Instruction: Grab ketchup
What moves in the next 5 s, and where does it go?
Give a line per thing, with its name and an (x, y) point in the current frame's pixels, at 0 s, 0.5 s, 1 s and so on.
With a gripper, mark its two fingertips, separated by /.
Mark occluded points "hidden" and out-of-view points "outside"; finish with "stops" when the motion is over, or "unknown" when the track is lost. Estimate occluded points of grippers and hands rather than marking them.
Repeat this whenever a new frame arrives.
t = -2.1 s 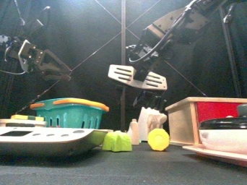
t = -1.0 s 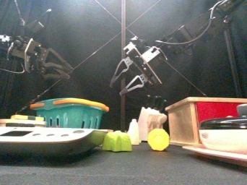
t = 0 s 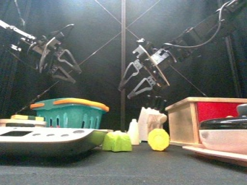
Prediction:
teal basket with orange handles: (69, 115) (69, 115) (69, 115) (69, 115) (69, 115) (69, 115) (69, 115) (69, 115) (65, 114) (63, 114) (63, 114)
robot's left gripper: (71, 76)/(76, 67) (66, 81)/(70, 73) (62, 87)/(65, 80) (66, 87)/(69, 81) (68, 94)/(74, 87) (68, 108)/(71, 108) (74, 113)/(76, 115) (71, 125)/(71, 128) (68, 127)/(67, 130) (72, 119)/(71, 122) (72, 119)/(71, 121)
robot's right gripper: (121, 82)/(132, 93) (122, 83)/(133, 93) (120, 81)/(132, 93) (120, 81)/(131, 93) (120, 82)/(131, 93) (122, 87)/(134, 98) (123, 92)/(135, 101) (123, 92)/(135, 102) stops

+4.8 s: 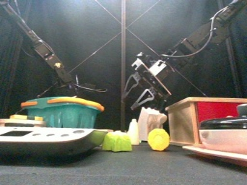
red ketchup bottle: hidden hidden hidden hidden hidden (76, 124) (76, 121) (81, 100) (91, 80) (103, 75) (116, 70)
robot's left gripper: (72, 119)/(71, 121) (71, 119)/(69, 122) (67, 120)/(63, 124) (66, 126)/(62, 130) (67, 127)/(64, 130) (68, 118)/(66, 121) (70, 112)/(68, 114) (73, 97)/(71, 98) (88, 69)/(86, 68) (101, 64)/(100, 61) (109, 70)/(110, 67)
robot's right gripper: (123, 94)/(136, 104) (124, 96)/(136, 106) (123, 97)/(135, 107) (123, 98)/(135, 108) (123, 98)/(135, 108) (123, 98)/(135, 108) (122, 98)/(135, 107) (122, 90)/(134, 100) (122, 65)/(131, 77) (123, 41)/(131, 55) (125, 40)/(132, 53)

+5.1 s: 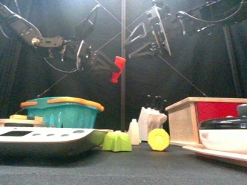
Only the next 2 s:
robot's left gripper: (109, 69)/(111, 66) (110, 66)/(112, 62) (111, 65)/(112, 62) stops
robot's right gripper: (126, 41)/(133, 54) (123, 47)/(131, 59) (115, 51)/(124, 62) (116, 54)/(123, 63) (116, 55)/(123, 62)

